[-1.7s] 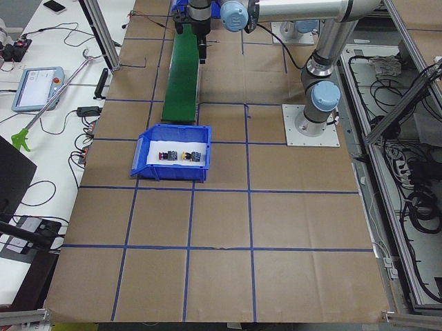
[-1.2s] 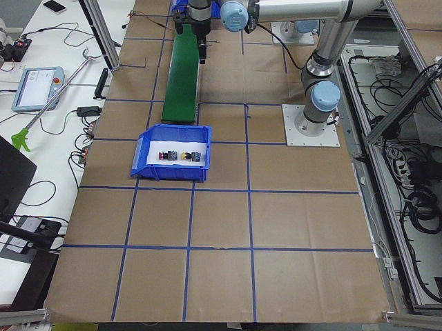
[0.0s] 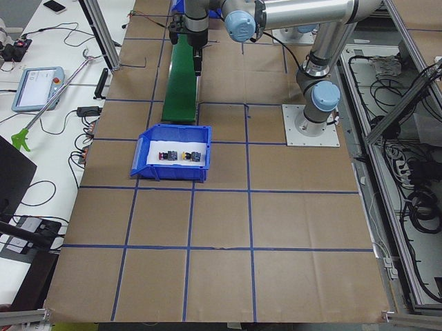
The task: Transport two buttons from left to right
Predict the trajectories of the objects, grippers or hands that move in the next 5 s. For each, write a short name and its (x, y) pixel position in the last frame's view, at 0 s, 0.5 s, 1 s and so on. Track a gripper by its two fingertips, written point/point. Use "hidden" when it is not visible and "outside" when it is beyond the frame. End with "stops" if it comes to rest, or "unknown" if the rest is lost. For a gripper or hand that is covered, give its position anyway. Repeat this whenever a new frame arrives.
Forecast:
yellow push button: (191, 157) (191, 157) (191, 157) (191, 157) (191, 157) (191, 157) (191, 157) (191, 157) (189, 149) (188, 140) (185, 128)
robot's left gripper: (199, 72)/(199, 57) (197, 102)/(199, 85) (199, 129)/(201, 110) (190, 147)/(192, 129) (189, 158)/(191, 141) (190, 165)/(192, 148) (191, 166)/(193, 149) (191, 164)/(192, 152) (186, 160)/(187, 152) (187, 147)/(187, 139) (185, 135)/(186, 127)

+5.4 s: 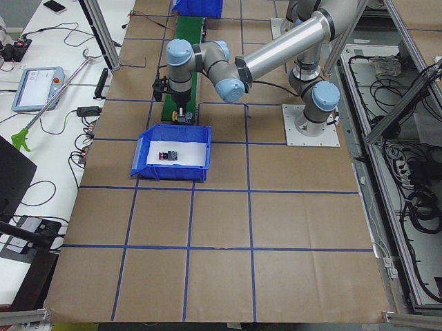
yellow push button: (182, 117) (181, 104) (179, 95) (179, 96) (179, 94) (179, 92) (179, 89) hidden hidden hidden hidden
robot's left gripper: (182, 115)/(182, 108) (183, 99)/(182, 92) (179, 102)/(178, 96) (179, 103)/(178, 95) (177, 98)/(176, 85) (187, 83)/(185, 69) (184, 81)/(182, 66) (179, 101)/(178, 85) (173, 124)/(175, 107) (168, 142)/(171, 124) (165, 152)/(168, 134)

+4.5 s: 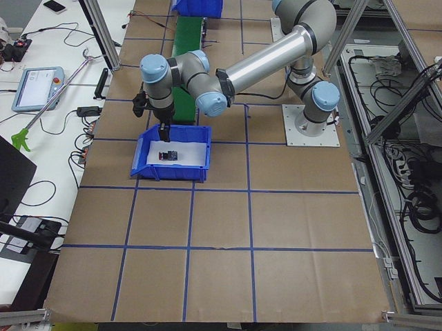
yellow push button: hidden hidden (182, 71) (182, 69) (182, 66) (183, 63) hidden hidden (184, 54) hidden hidden
red push button: (168, 156) (168, 156) (168, 156) (167, 155) (165, 155) (164, 154) (168, 135) (174, 112) (177, 93) (178, 89) (178, 97)
robot's left gripper: (168, 142)/(171, 124) (165, 152)/(168, 134) (166, 160)/(169, 143) (169, 163)/(172, 146) (169, 162)/(171, 151) (165, 157)/(166, 150) (171, 139)/(172, 131) (175, 120)/(177, 112) (178, 93)/(181, 87) (183, 91)/(185, 85) (179, 103)/(181, 97)
robot's right gripper: outside outside outside outside outside outside outside (207, 1)/outside (196, 6)/outside (187, 16)/(190, 8) (186, 20)/(189, 12)

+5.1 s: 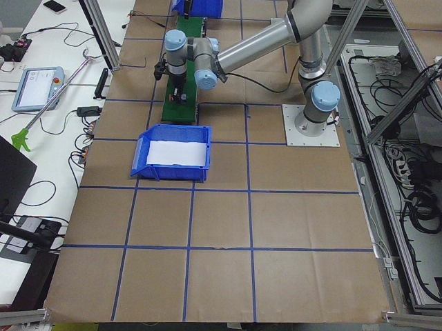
red push button: (178, 98) (178, 98) (178, 97) (178, 93) (178, 90) (179, 86) (179, 83) (180, 79) (180, 76) (180, 73) (181, 70)
robot's left gripper: (178, 104)/(180, 98) (177, 105)/(179, 98) (175, 101)/(180, 88) (184, 83)/(189, 69) (197, 65)/(200, 51) (201, 63)/(204, 49) stops
robot's right gripper: (186, 21)/(189, 12) (185, 21)/(189, 13) (186, 24)/(190, 15) (185, 31)/(188, 23) (182, 36)/(185, 28) (183, 39)/(186, 33) (186, 30)/(187, 26) outside outside outside (204, 1)/outside

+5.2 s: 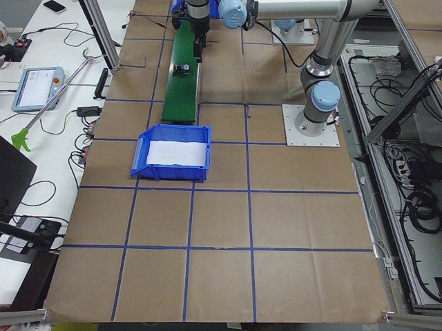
red push button: (181, 69) (181, 66) (182, 63) (182, 59) (183, 56) (183, 53) (184, 51) (184, 48) (184, 45) (184, 42) (185, 40)
robot's right gripper: (206, 3)/(207, 1) (209, 6)/(209, 3) (208, 6)/(209, 0) outside outside outside outside outside outside (193, 5)/outside (186, 17)/(190, 10)

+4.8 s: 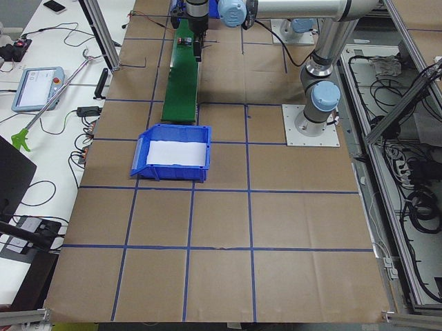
robot's right gripper: (189, 12)/(193, 5) (184, 24)/(188, 17) (182, 31)/(185, 24) (183, 38)/(186, 31) (186, 38)/(188, 33) (186, 18)/(187, 14) outside outside outside (192, 2)/outside (193, 5)/(193, 2)

